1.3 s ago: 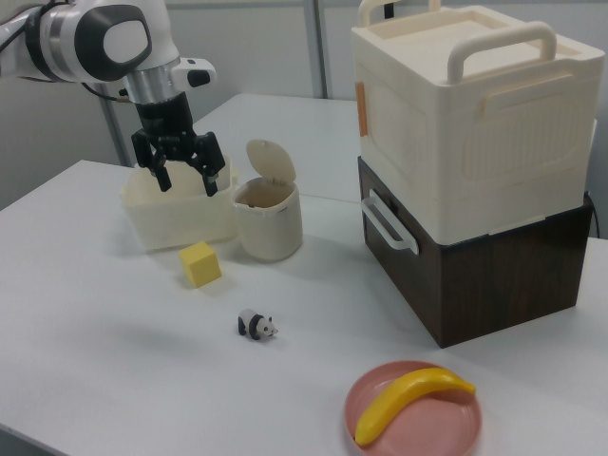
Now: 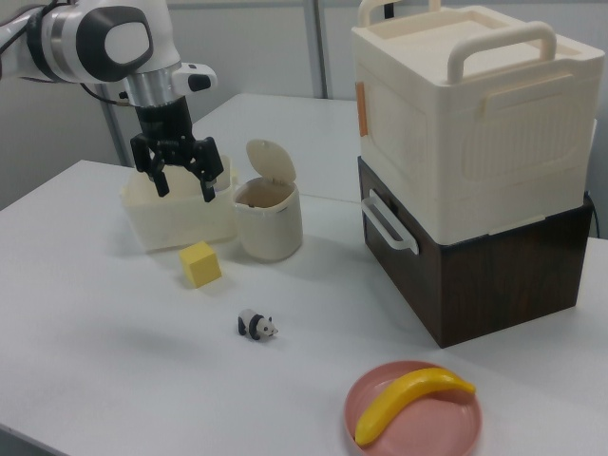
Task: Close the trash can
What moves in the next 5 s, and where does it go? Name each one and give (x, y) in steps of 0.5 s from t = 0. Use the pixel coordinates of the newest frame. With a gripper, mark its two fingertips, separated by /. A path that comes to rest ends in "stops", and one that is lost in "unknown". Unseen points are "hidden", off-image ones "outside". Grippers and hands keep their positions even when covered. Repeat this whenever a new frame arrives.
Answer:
small white trash can lid: (272, 162) (272, 162) (272, 162) (272, 162) (272, 162) (272, 162) (272, 163) (269, 166) (267, 174) (263, 191) (263, 193)
gripper: (212, 199)/(169, 195) (207, 203)/(176, 200) (192, 211)/(192, 211) (208, 197)/(208, 197) (250, 160)/(250, 160) (264, 121)/(264, 121) (268, 123)/(267, 123) (271, 132)/(271, 132) (268, 167)/(267, 167) (258, 194)/(257, 194) (255, 195)/(255, 195)

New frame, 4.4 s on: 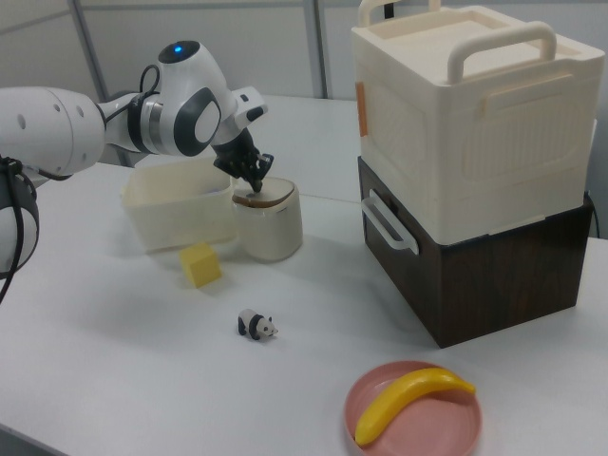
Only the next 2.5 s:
gripper: (261, 188)/(261, 188) (257, 194)/(256, 194) (242, 192)/(242, 192) (208, 187)/(206, 187) (208, 190)/(184, 189) (210, 186)/(171, 184)

